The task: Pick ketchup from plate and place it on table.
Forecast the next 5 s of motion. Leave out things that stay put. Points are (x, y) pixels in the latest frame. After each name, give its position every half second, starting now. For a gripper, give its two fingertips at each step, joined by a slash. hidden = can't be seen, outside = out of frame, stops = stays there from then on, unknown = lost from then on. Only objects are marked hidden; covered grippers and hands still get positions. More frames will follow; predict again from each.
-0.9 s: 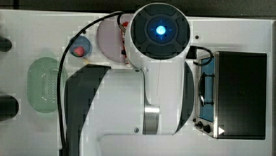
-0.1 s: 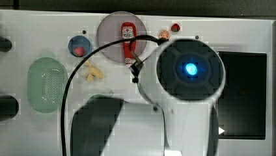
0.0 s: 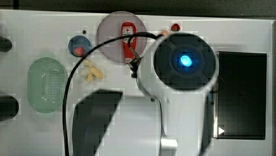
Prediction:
red ketchup bottle: (129, 43) (129, 43) hidden hidden hidden (128, 41) (130, 39) (130, 39) (134, 36) hidden hidden
gripper: (159, 94)/(139, 72) (144, 77)/(126, 61) (140, 63)/(121, 54) (140, 56)/(122, 52) (141, 47)/(124, 44) (139, 45)/(122, 43) (137, 40)/(125, 39) (136, 39)/(124, 38) (140, 42)/(126, 40) (156, 43)/(138, 39) (159, 72)/(144, 68)

